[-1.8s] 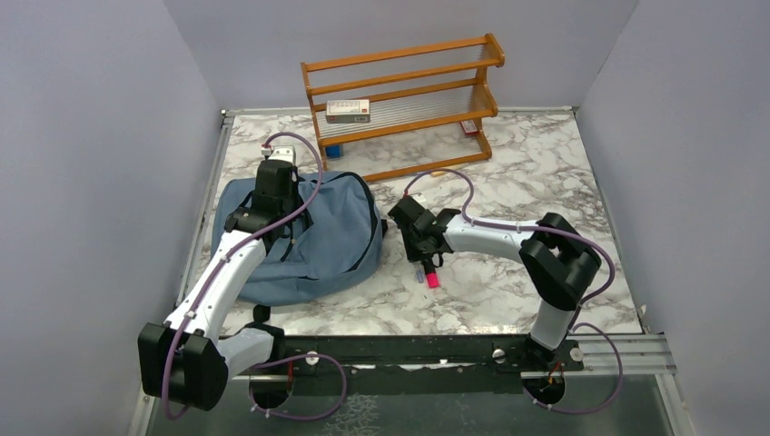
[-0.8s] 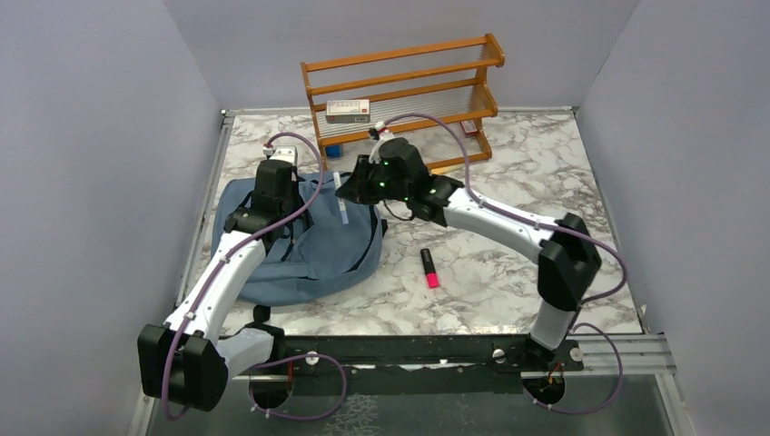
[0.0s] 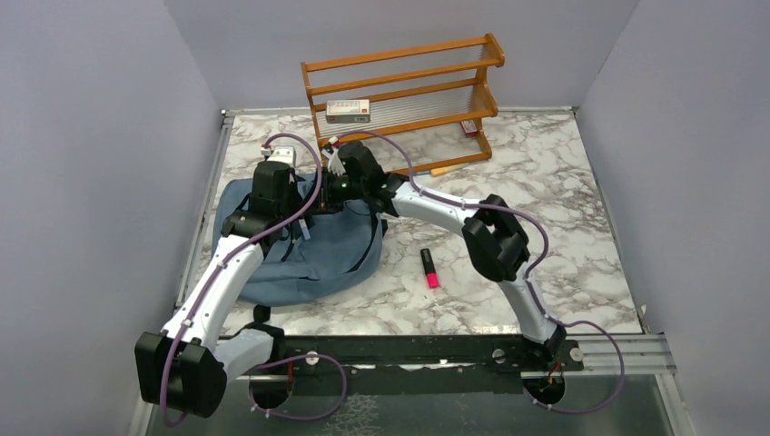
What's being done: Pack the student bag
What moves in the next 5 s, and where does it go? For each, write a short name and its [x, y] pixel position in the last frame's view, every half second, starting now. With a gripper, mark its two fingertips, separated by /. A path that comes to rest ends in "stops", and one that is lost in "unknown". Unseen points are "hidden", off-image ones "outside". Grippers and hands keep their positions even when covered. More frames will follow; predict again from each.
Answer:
pink and black highlighter: [430, 267] [430, 267] [430, 267] [430, 267] [430, 267] [430, 267] [430, 267] [430, 267] [430, 267] [415, 239] [361, 226]
robot's right gripper: [297, 214]/[299, 215] [294, 216]/[296, 217] [287, 214]/[289, 215] [293, 220]/[299, 222] [327, 209]/[333, 209] [378, 206]/[387, 205] [419, 245]/[430, 243] [422, 266]/[436, 263] [423, 268]/[433, 266] [418, 246]/[426, 244] [356, 221]/[363, 219]

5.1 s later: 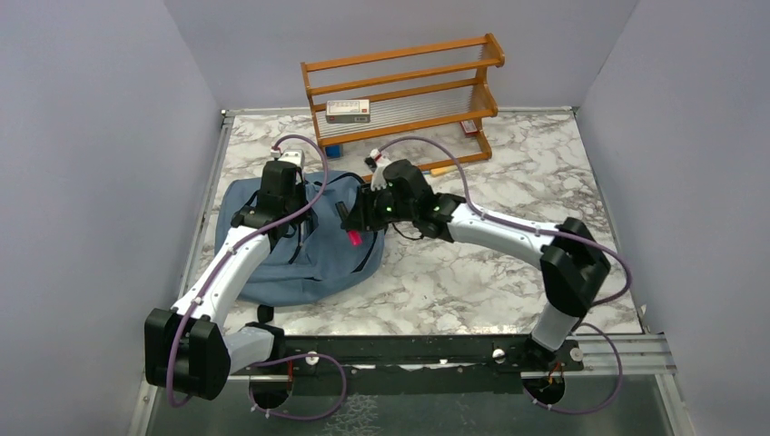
pink and black highlighter: [348, 224] [326, 224] [314, 223] [309, 221] [307, 220] hidden hidden hidden hidden hidden hidden
robot's right gripper: [343, 226]/[349, 224] [313, 227]/[319, 226] [310, 229]/[316, 228] [298, 222]/[304, 223] [295, 218]/[306, 220] [312, 212]/[324, 211] [370, 188]/[385, 187] [436, 175]/[454, 182] [439, 170]/[456, 179] [438, 163]/[454, 171] [437, 162]/[453, 169]

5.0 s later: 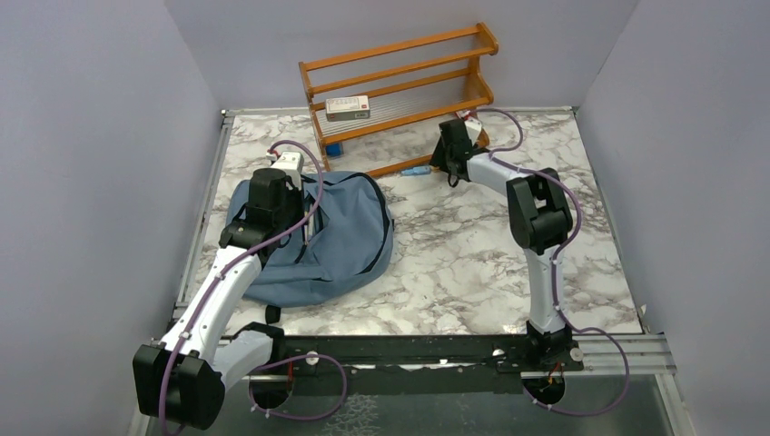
yellow highlighter: [449, 166] [454, 171] [463, 183] [454, 191] [428, 188] [383, 201] [348, 213] [329, 217] [319, 216] [313, 218] [312, 222]
robot's right gripper: [437, 162]/[453, 169] [449, 173]/[458, 175] [459, 196]/[465, 197] [450, 197]/[455, 198] [428, 197]/[431, 197] [386, 211]/[388, 210] [347, 222]/[350, 221] [335, 241]/[338, 240] [320, 226]/[323, 226] [307, 222]/[310, 222] [305, 233]/[314, 233]

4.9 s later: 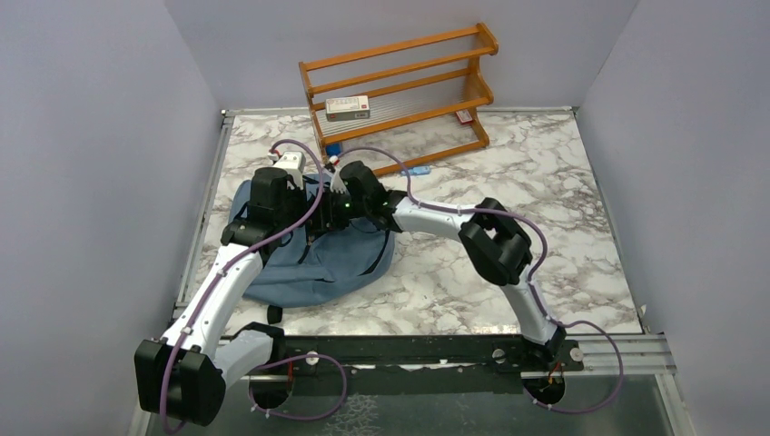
small light blue marker: [415, 171] [415, 171] hidden [415, 171] [415, 171] [415, 171] [415, 173] [415, 180] [417, 189] [417, 193] [418, 196]
robot's right gripper: [303, 231]/[310, 231] [316, 223]/[327, 222] [365, 195]/[379, 193] [421, 175]/[439, 175] [422, 168]/[442, 170] [416, 162]/[433, 162] [412, 164]/[428, 164] [412, 170]/[422, 168] [415, 188]/[427, 186] [406, 183]/[420, 179] [406, 191]/[420, 187]

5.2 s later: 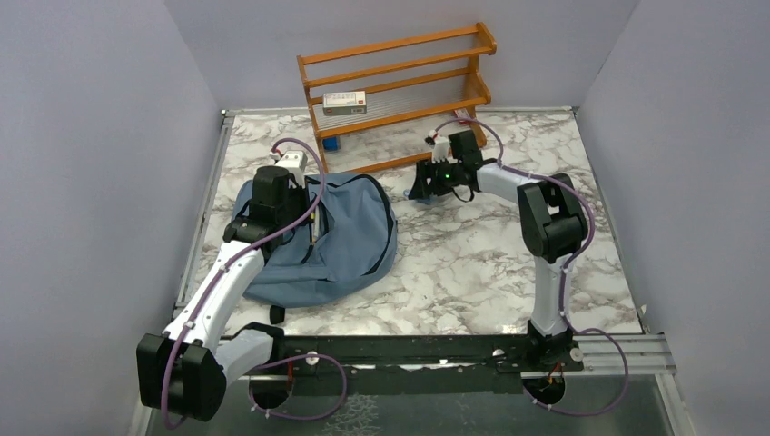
small light blue marker: [419, 198] [420, 202] hidden [422, 196] [397, 195] [356, 204] [329, 218] [324, 216] hidden hidden hidden
robot's right gripper: [409, 198]/[423, 194] [403, 209]/[418, 202] [410, 208]/[419, 203] [419, 211]/[426, 208] [401, 174]/[408, 172] [355, 220]/[359, 218] [331, 225]/[337, 224] [322, 222]/[328, 221] [313, 229]/[319, 228] [311, 229]/[320, 228] [333, 221]/[343, 218]

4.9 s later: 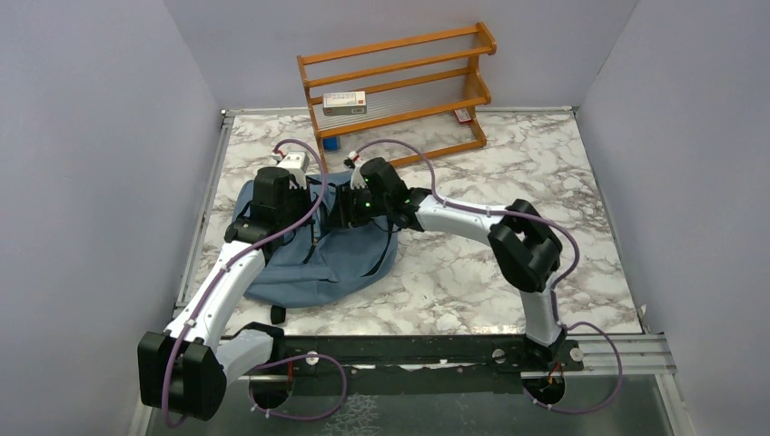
robot's left gripper: [314, 206]/[314, 206] [317, 216]/[317, 216] [321, 225]/[323, 226] [316, 219]/[327, 219] [289, 210]/[308, 206] [280, 213]/[300, 207] [280, 214]/[300, 208] [280, 215]/[300, 209] [280, 216]/[300, 210] [280, 217]/[300, 212] [282, 225]/[301, 220]
robot's right gripper: [325, 227]/[334, 225] [342, 218]/[352, 214] [344, 221]/[355, 217] [344, 222]/[356, 217] [338, 245]/[349, 240] [323, 273]/[332, 271] [318, 275]/[325, 274] [312, 275]/[319, 275] [314, 275]/[314, 275] [311, 271]/[311, 271] [310, 241]/[310, 241]

